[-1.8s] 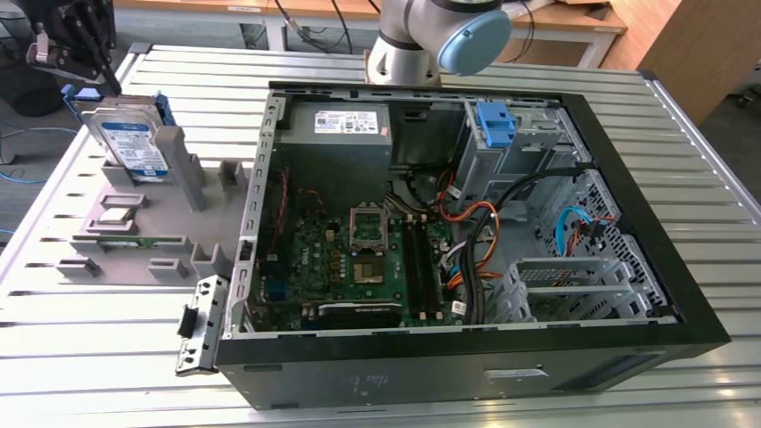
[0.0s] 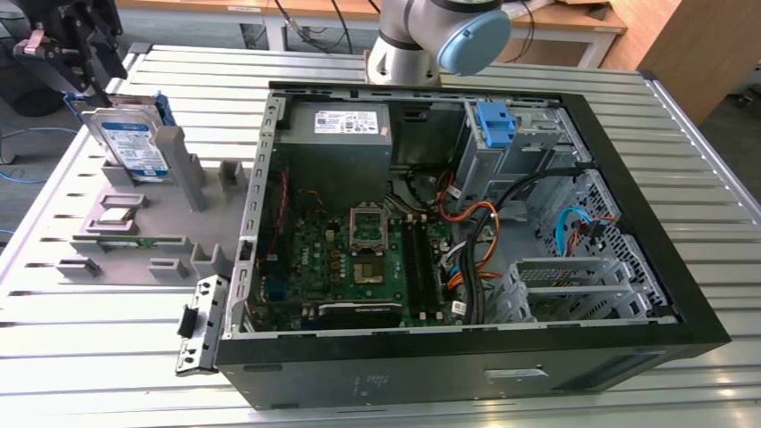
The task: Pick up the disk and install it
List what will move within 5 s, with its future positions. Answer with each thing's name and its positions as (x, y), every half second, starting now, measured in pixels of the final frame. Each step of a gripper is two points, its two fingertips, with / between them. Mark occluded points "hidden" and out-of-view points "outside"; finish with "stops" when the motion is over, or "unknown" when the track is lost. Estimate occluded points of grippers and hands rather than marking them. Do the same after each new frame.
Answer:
gripper: (118, 84)/(102, 112) (120, 87)/(104, 115) (123, 93)/(107, 120) (124, 95)/(108, 122) (125, 97)/(109, 125) (125, 98)/(110, 126) (124, 99)/(110, 127) stops

